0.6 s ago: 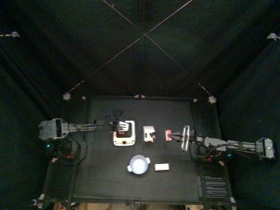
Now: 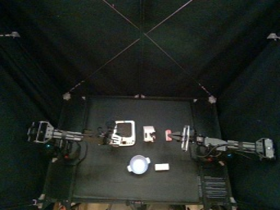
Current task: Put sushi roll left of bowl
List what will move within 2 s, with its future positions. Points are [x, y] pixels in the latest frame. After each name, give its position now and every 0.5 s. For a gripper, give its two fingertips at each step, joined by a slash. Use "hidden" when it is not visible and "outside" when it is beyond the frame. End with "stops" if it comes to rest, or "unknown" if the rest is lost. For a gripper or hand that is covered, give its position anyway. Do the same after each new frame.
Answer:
white slotted spatula: [112, 138] [109, 153] [110, 161] [112, 163] [113, 164]
robot's left gripper: [116, 137]/[123, 139] [111, 152]/[119, 154] [111, 160]/[119, 161] [112, 163]/[120, 164] [111, 163]/[120, 165]

